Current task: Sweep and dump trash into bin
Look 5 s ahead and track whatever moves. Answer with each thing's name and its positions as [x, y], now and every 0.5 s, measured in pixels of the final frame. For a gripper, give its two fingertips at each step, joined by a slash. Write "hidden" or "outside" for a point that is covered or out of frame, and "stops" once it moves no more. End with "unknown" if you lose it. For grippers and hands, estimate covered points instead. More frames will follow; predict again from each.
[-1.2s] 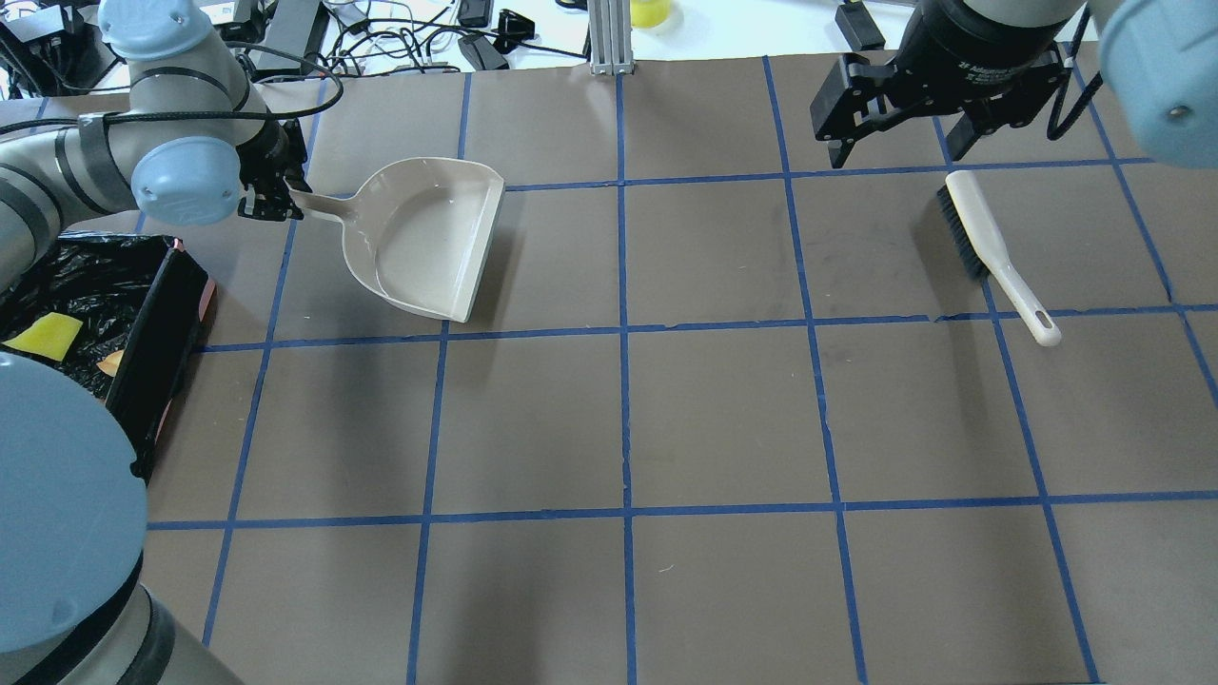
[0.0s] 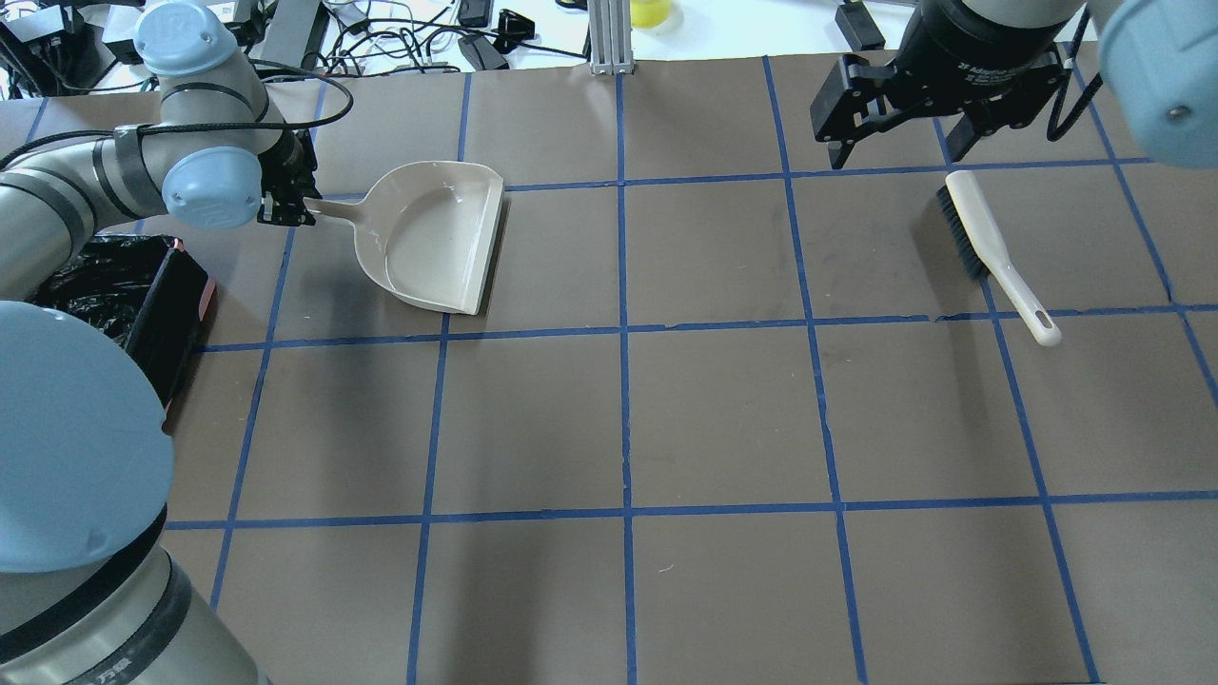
robot's left gripper: [310, 226]/[316, 206] [311, 228]/[317, 209] [312, 229]/[317, 209] [313, 231]/[318, 212] [310, 234]/[316, 208] [296, 221]/[305, 180] [259, 191]/[286, 141] [227, 190]/[287, 136] [269, 186]/[350, 155] [288, 210]/[379, 194] [305, 228]/[399, 222]

